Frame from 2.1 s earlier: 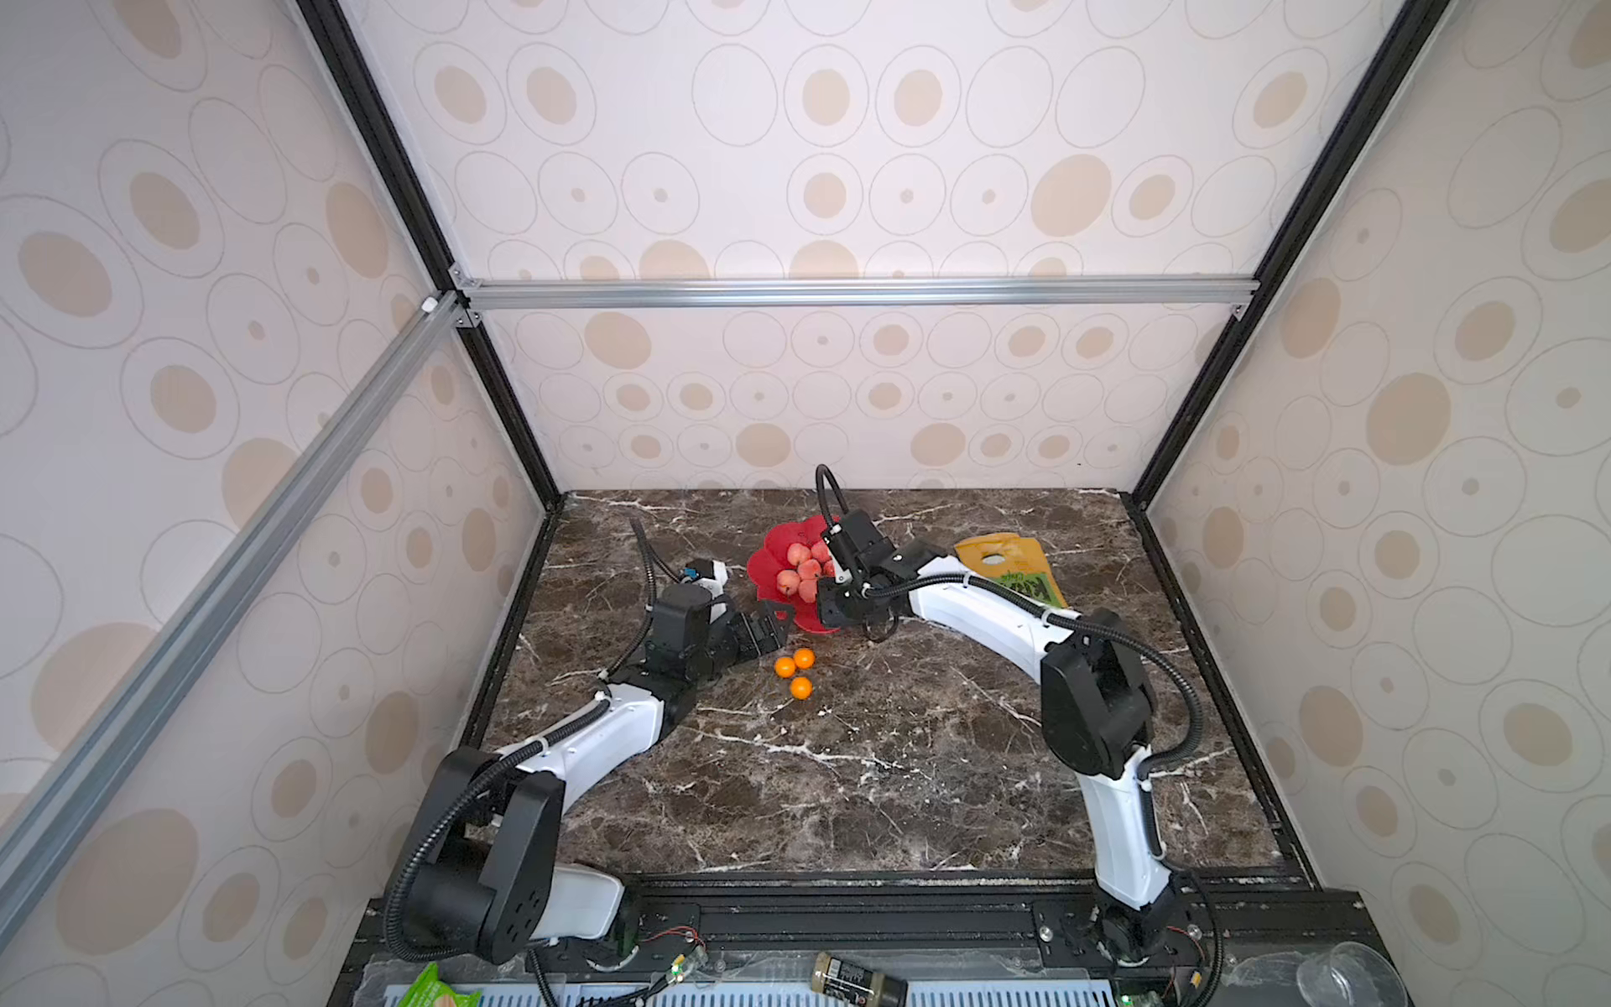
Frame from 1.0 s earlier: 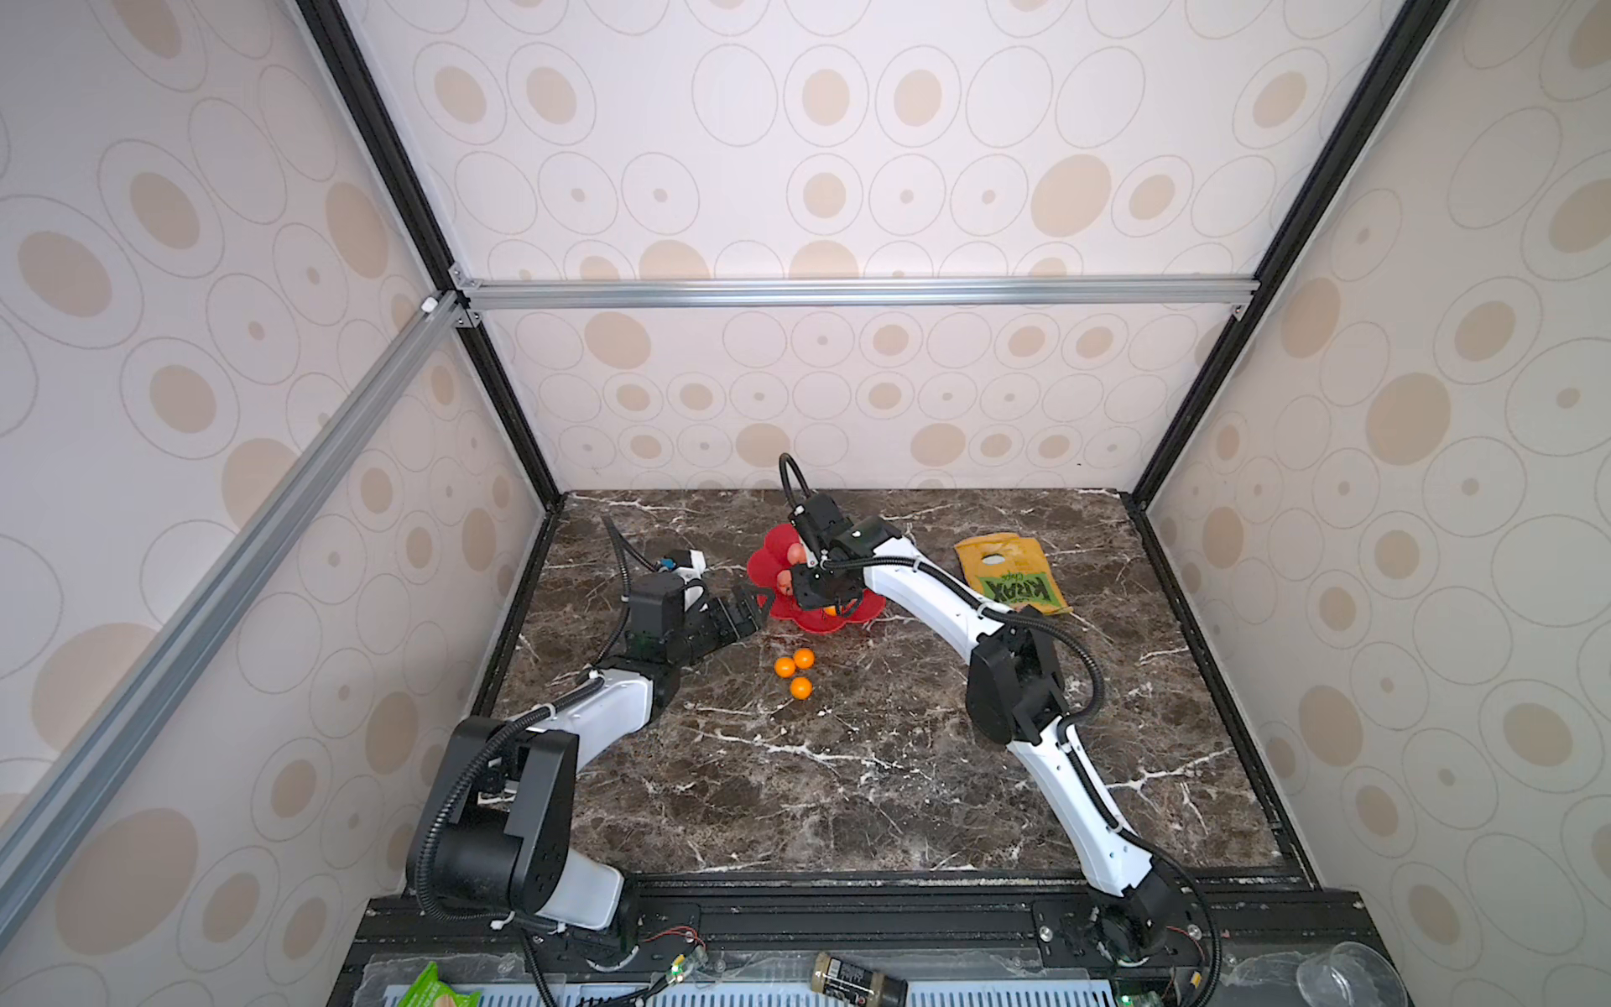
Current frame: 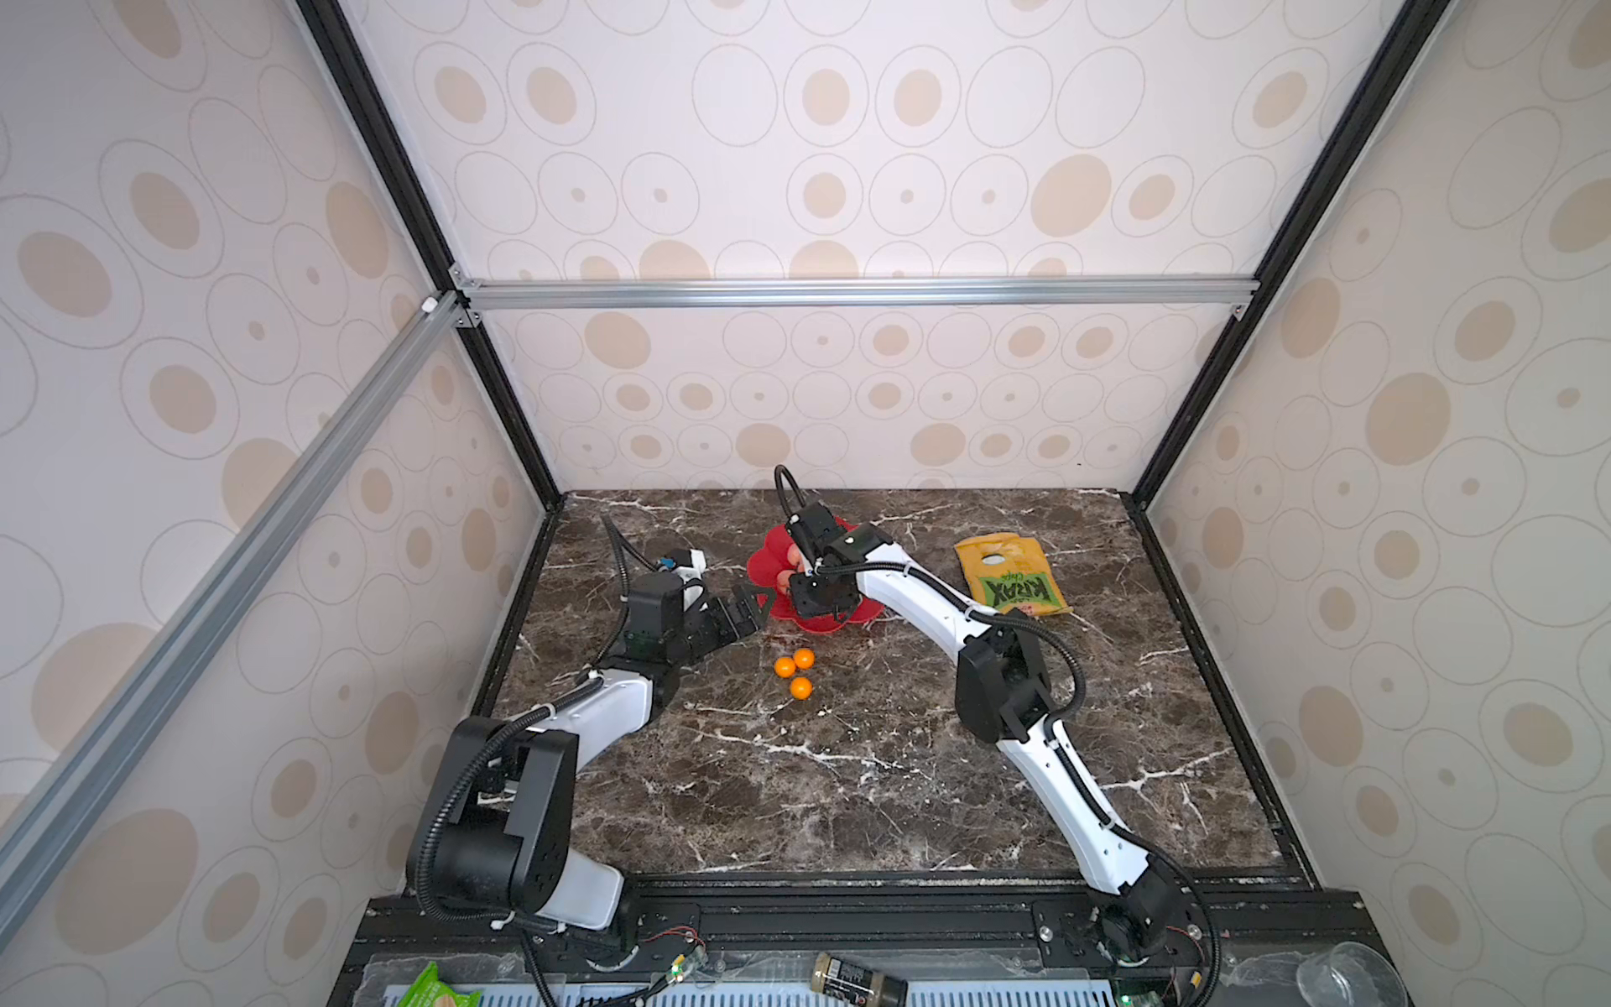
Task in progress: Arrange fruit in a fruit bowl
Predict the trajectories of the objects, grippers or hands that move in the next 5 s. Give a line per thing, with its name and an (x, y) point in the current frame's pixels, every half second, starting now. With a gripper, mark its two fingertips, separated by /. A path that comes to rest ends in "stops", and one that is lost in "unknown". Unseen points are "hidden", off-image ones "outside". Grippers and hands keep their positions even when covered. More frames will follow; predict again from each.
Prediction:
left gripper: (758, 592)/(770, 619) (758, 592)/(770, 619) (754, 592)/(766, 619) (749, 594)/(761, 621) (746, 614)/(759, 644) (753, 648)/(764, 676) (765, 687)/(776, 713) stops
right gripper: (801, 609)/(821, 609) (801, 611)/(823, 609) (798, 612)/(825, 609) (802, 602)/(830, 597) (818, 619)/(842, 616) (818, 647)/(841, 645) (805, 676)/(828, 676) (795, 686)/(820, 686) stops

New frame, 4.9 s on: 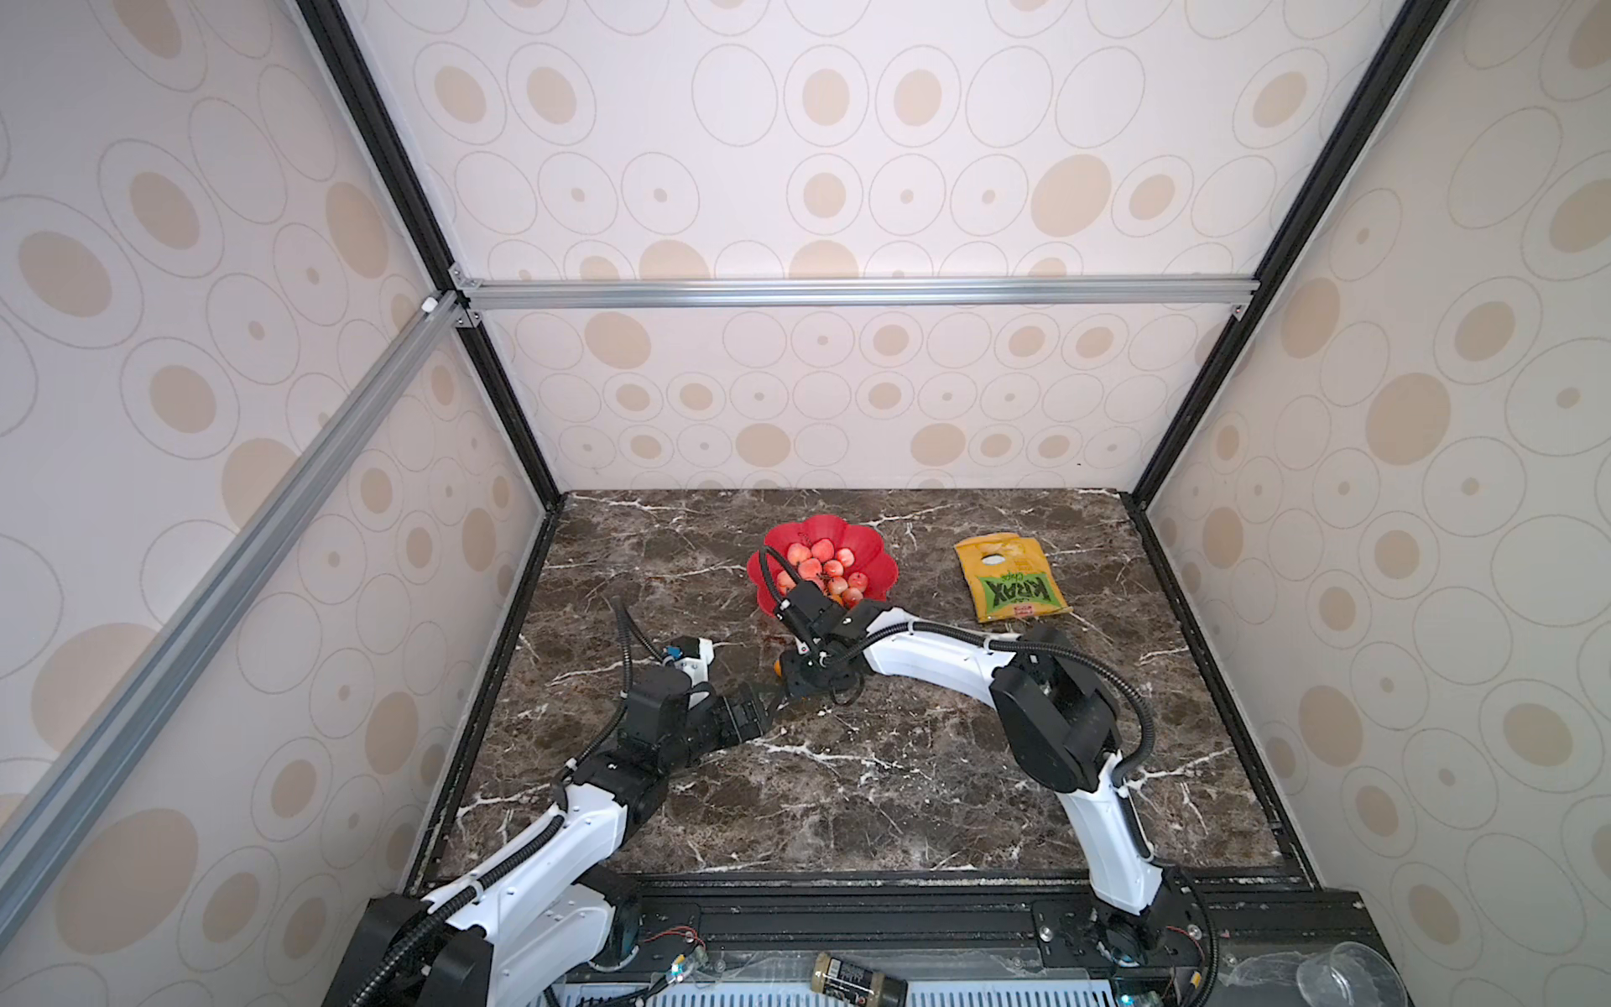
left gripper: (773, 695)/(783, 720) (773, 695)/(783, 720) (773, 695)/(783, 720) (773, 695)/(783, 720) (773, 695)/(783, 720) (776, 678)/(786, 705) (782, 641)/(792, 667) (777, 606)/(787, 632) (762, 594)/(774, 621) stops
right gripper: (788, 692)/(813, 690) (789, 692)/(812, 690) (790, 692)/(811, 690) (790, 692)/(810, 690) (797, 699)/(817, 696) (811, 691)/(831, 690) (827, 660)/(847, 660) (816, 617)/(836, 617) (794, 605)/(814, 605) stops

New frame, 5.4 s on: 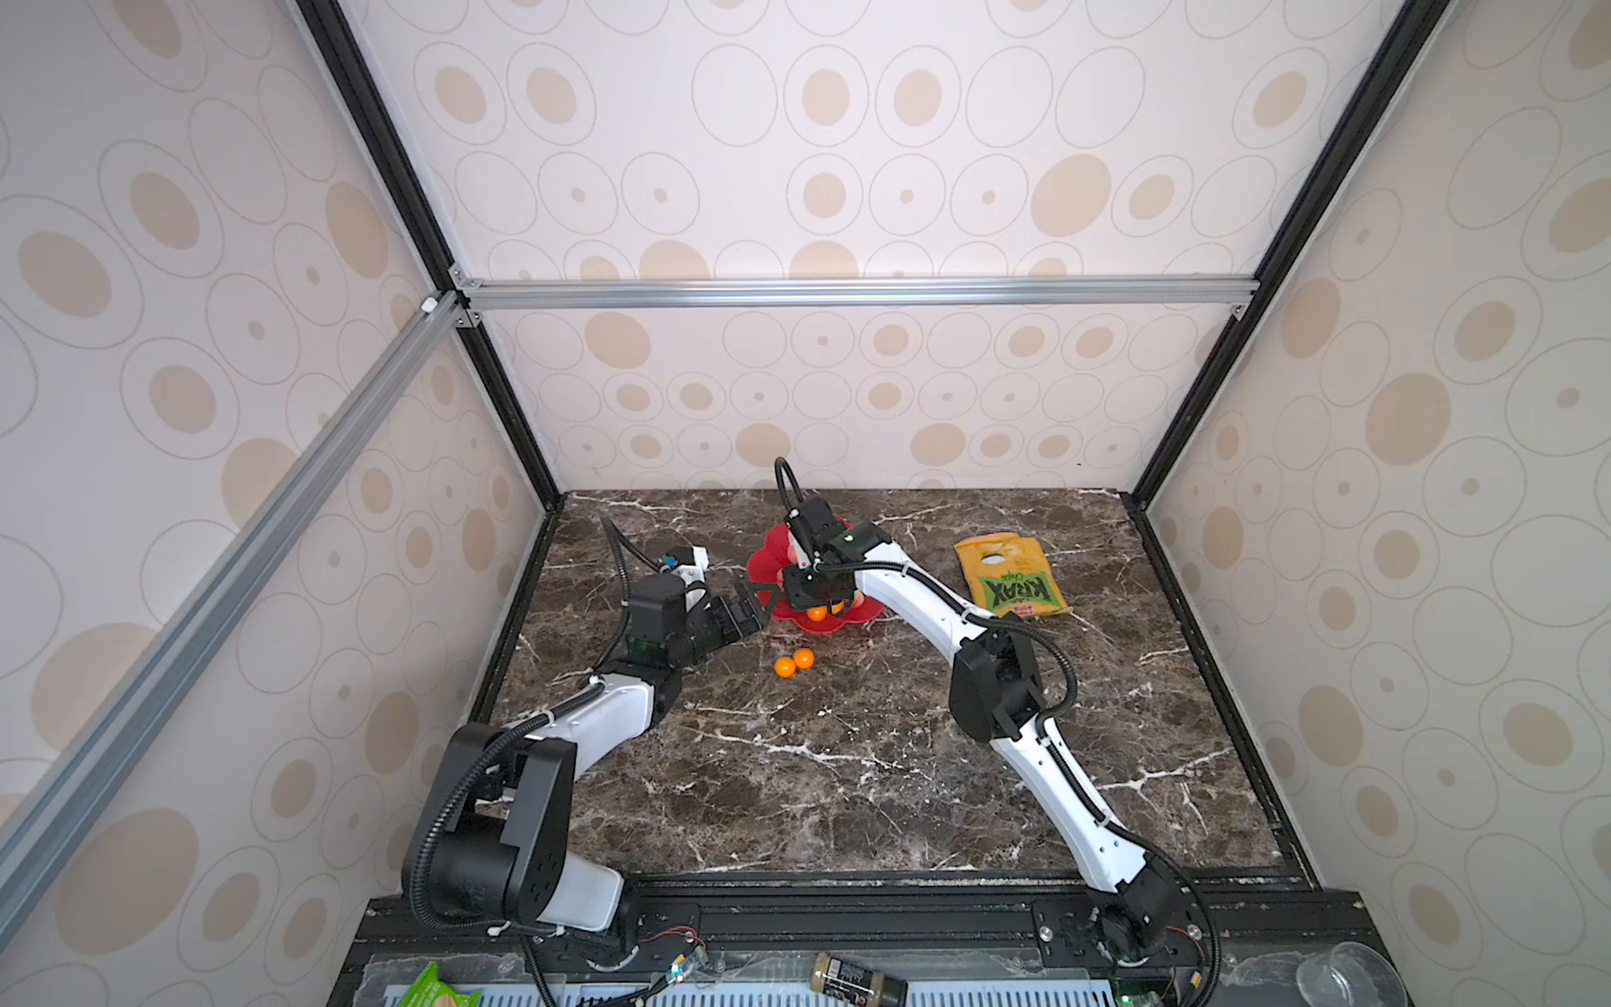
left gripper: (758, 592)/(770, 619) (758, 592)/(770, 619) (753, 592)/(765, 619) (748, 594)/(760, 624) (738, 634)/(750, 662) (722, 657)/(735, 685) stops
right gripper: (788, 602)/(808, 599) (788, 602)/(810, 599) (790, 589)/(815, 587) (808, 612)/(831, 609) (810, 650)/(833, 647) (783, 670)/(805, 665) (765, 667)/(790, 660) stops

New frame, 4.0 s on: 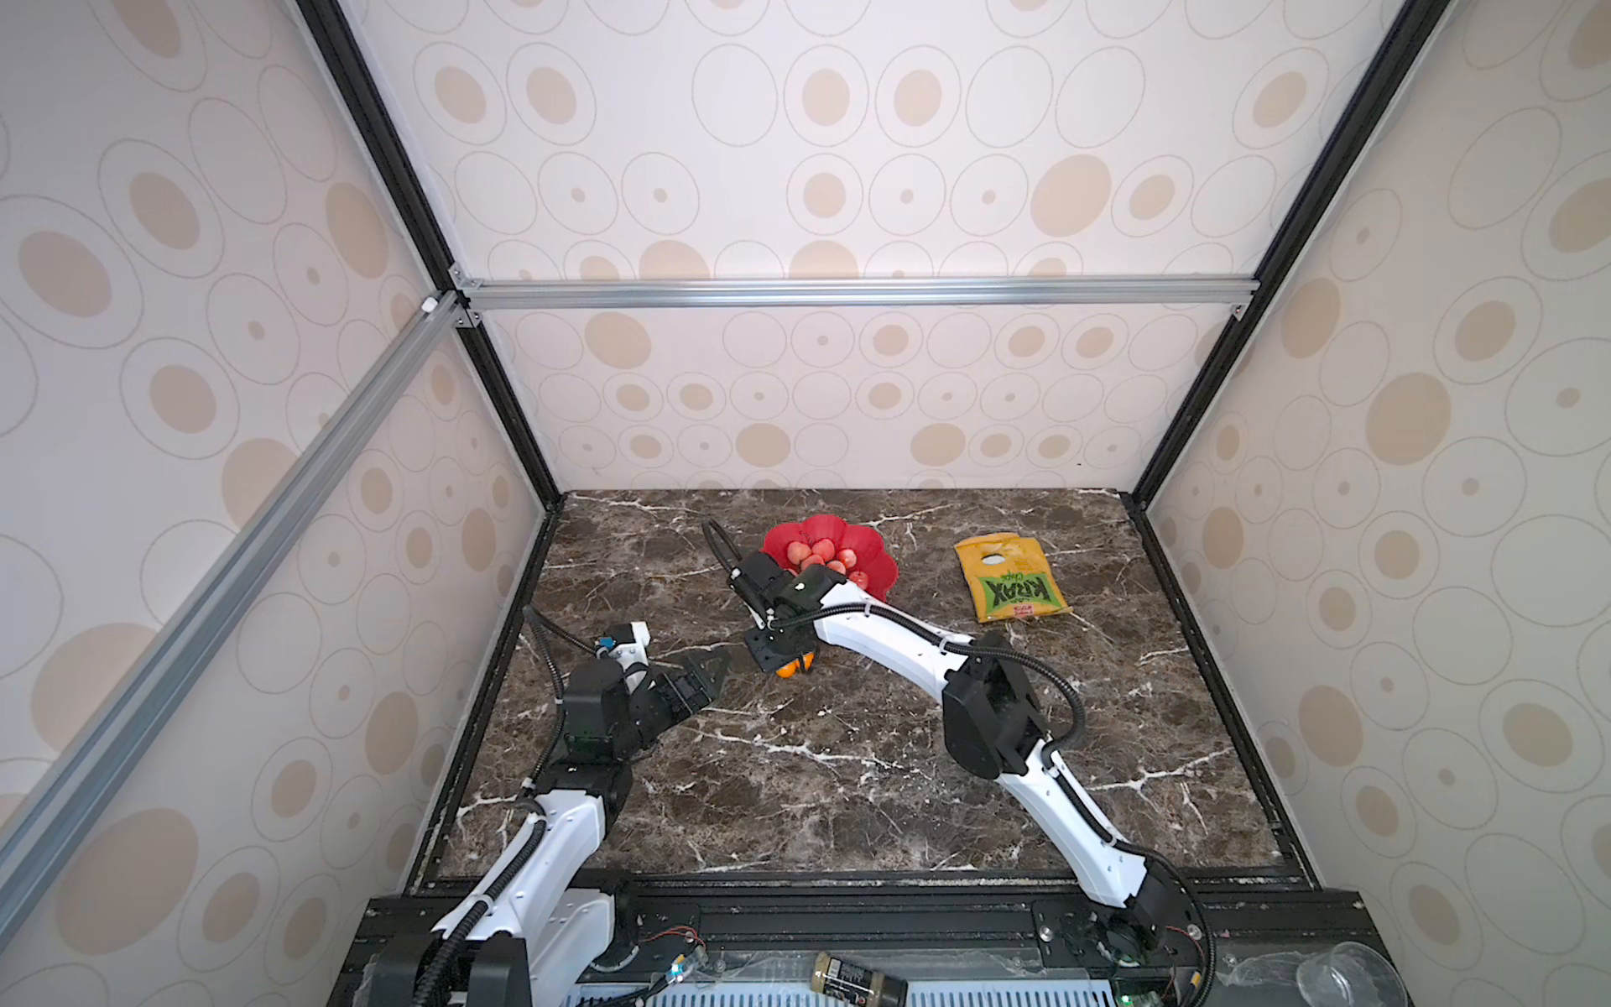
left gripper: (717, 655)/(728, 680) (717, 655)/(728, 680) (717, 655)/(728, 680) (717, 655)/(728, 680) (717, 655)/(728, 680) (717, 655)/(728, 680) (718, 653)/(728, 678) (725, 640)/(735, 666) (740, 617)/(750, 642) (750, 592)/(763, 617) (753, 592)/(765, 617)
right gripper: (763, 665)/(790, 655) (765, 669)/(789, 659) (767, 674)/(789, 664) (768, 677)/(788, 667) (768, 677)/(788, 667) (768, 677)/(788, 667) (770, 674)/(790, 665) (780, 654)/(800, 647) (793, 604)/(813, 599) stops

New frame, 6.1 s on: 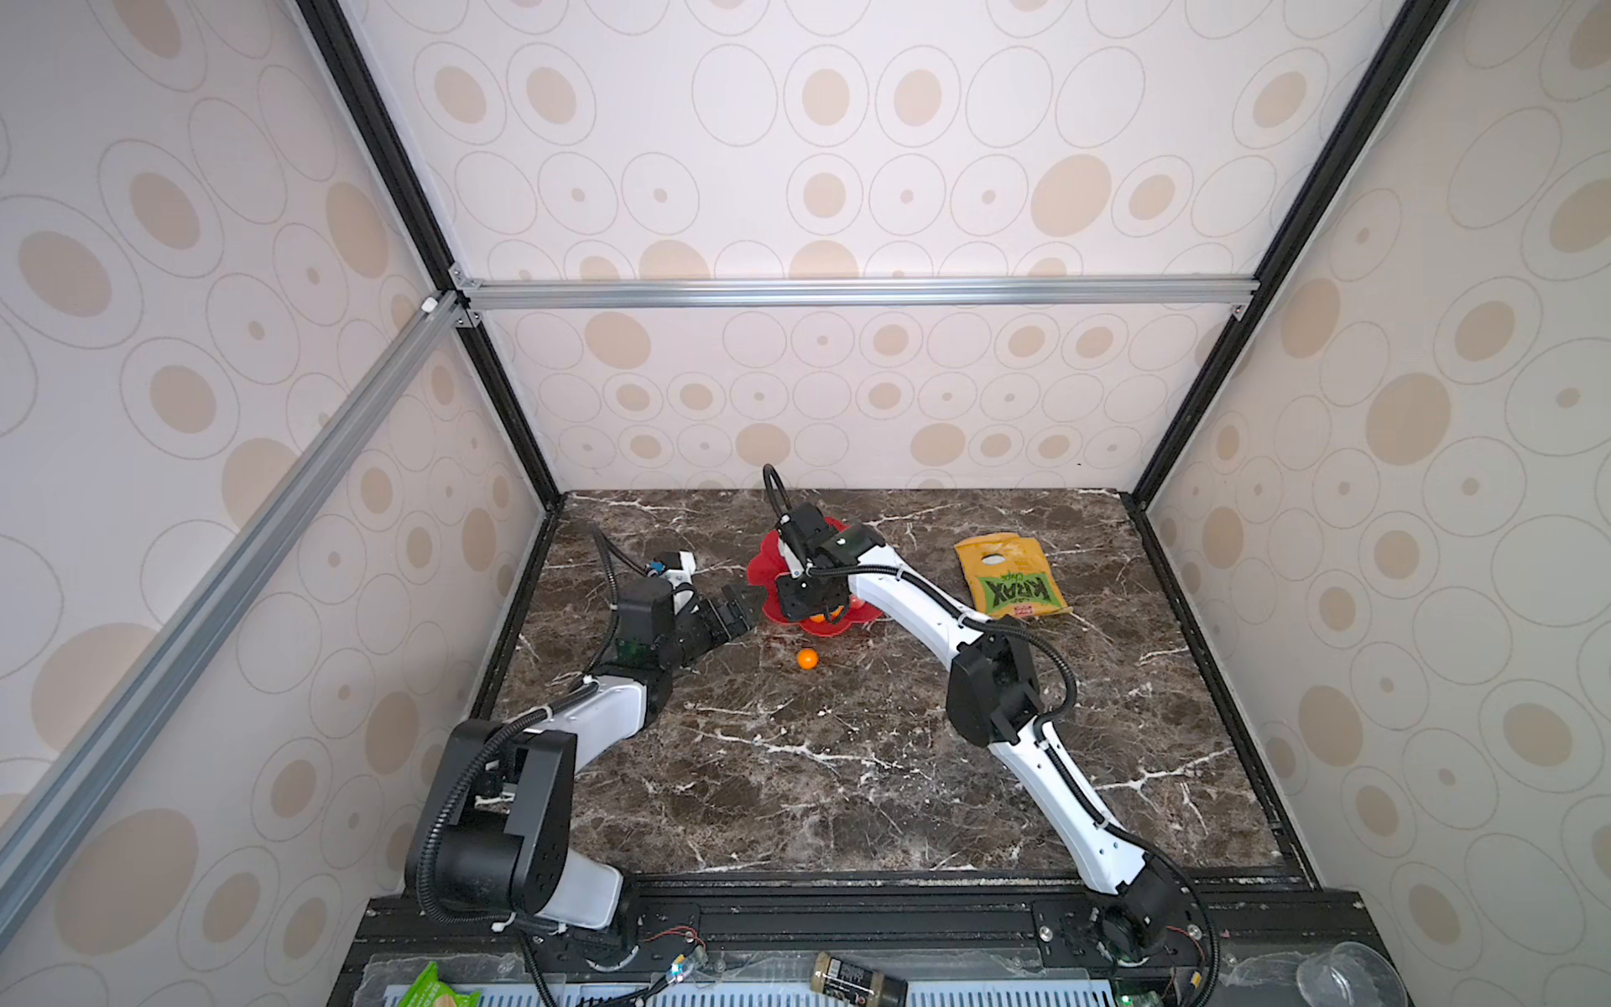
left gripper: (753, 592)/(765, 617) (750, 592)/(763, 619) (757, 635)/(768, 662) (763, 657)/(773, 684) (765, 660)/(775, 687) (765, 660)/(775, 687) (765, 660)/(775, 687) (765, 660)/(775, 687) (767, 656)/(777, 683) (770, 647)/(780, 672) (785, 612)/(796, 634)
right gripper: (783, 612)/(805, 609) (790, 602)/(815, 597) (805, 650)/(828, 645) (806, 671)/(830, 668) (800, 671)/(825, 668) (796, 669)/(819, 664) (793, 667)/(815, 662) (793, 667)/(813, 662) (799, 668)/(820, 664) (815, 670)/(836, 667) (826, 619)/(846, 619)

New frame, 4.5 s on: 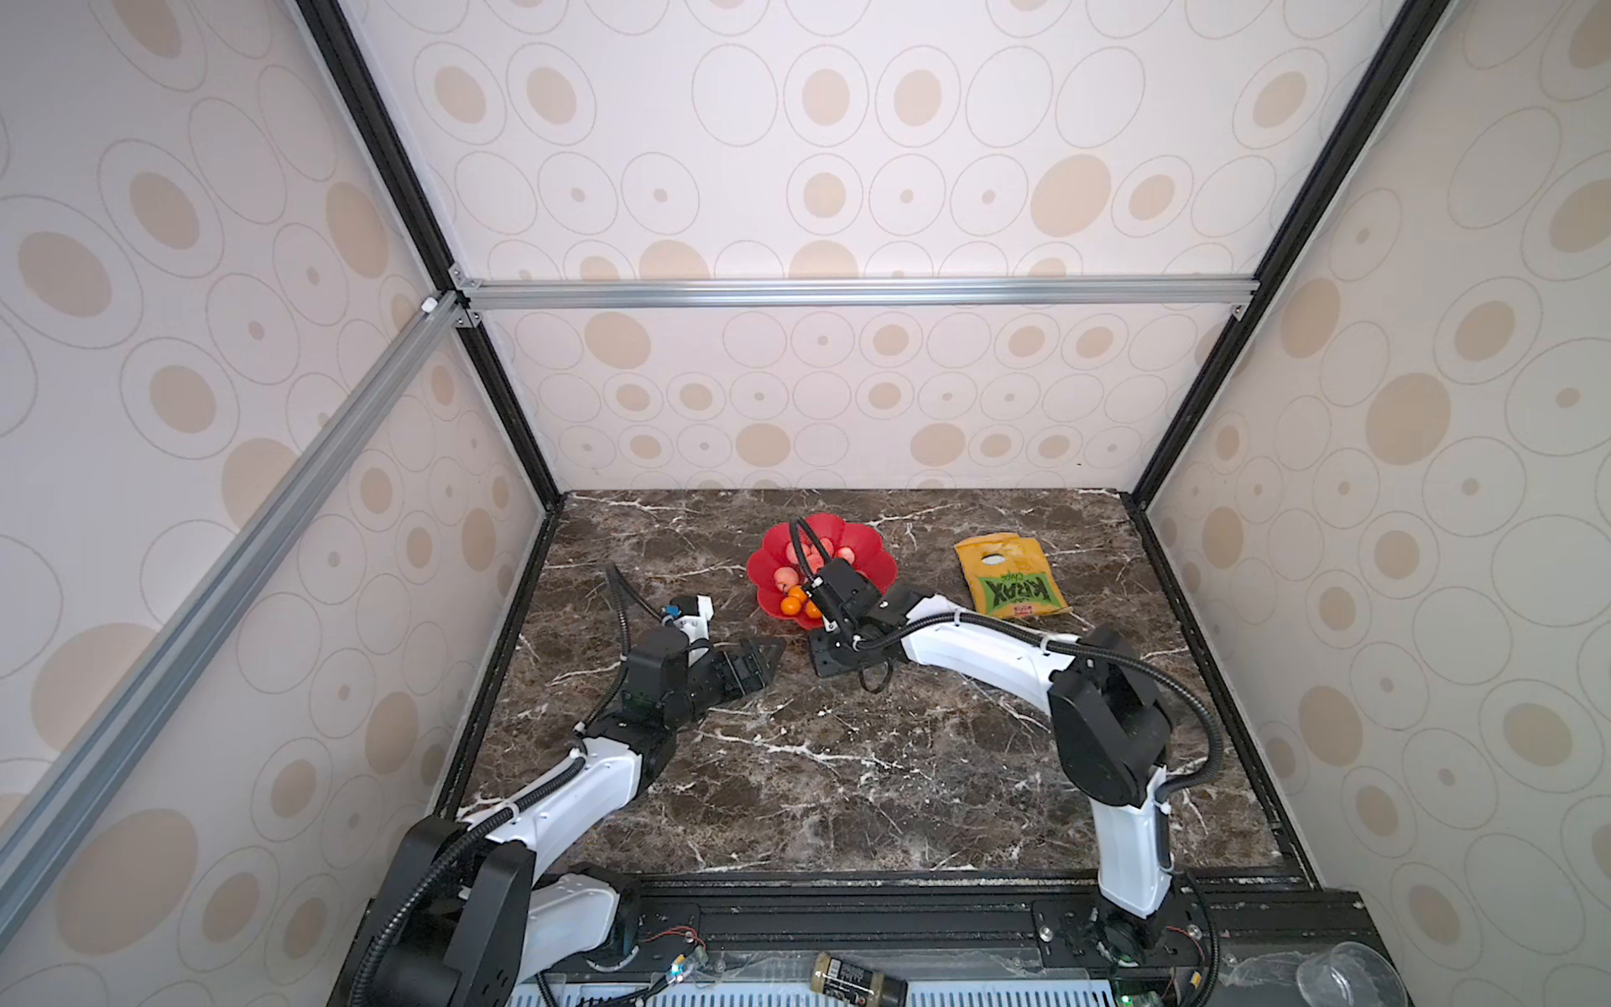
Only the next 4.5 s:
left gripper: (770, 647)/(780, 672) (785, 612)/(796, 634) (785, 607)/(796, 632) (783, 604)/(793, 629) (780, 602)/(790, 627) (773, 599)/(783, 627) (776, 614)/(785, 641) (764, 636)/(770, 665) (739, 651)/(743, 681) (713, 658)/(715, 688)
right gripper: (815, 670)/(836, 667) (826, 619)/(846, 619) (808, 612)/(828, 612) (803, 614)/(823, 614) (803, 614)/(826, 614) (801, 612)/(826, 612) (831, 617)/(845, 626) (898, 640)/(902, 665) (963, 652)/(962, 683) (1012, 648)/(1010, 676)

